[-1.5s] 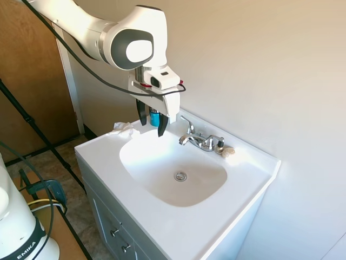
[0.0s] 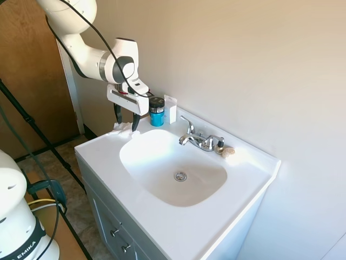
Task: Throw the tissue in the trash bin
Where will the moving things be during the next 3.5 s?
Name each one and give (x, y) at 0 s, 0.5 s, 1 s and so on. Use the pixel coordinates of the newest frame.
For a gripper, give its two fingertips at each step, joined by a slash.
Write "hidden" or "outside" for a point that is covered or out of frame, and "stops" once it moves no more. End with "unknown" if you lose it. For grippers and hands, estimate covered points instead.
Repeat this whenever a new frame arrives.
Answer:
crumpled white tissue: (124, 130) (124, 130) (124, 130) (125, 131) (116, 126) (106, 121) (104, 121) hidden
gripper: (134, 130)/(121, 123) (136, 135)/(124, 128) (135, 136)/(125, 129) (133, 131)/(129, 128) (127, 109)/(126, 109) (109, 113)/(109, 113) (110, 118)/(110, 118) (112, 118)/(109, 117)

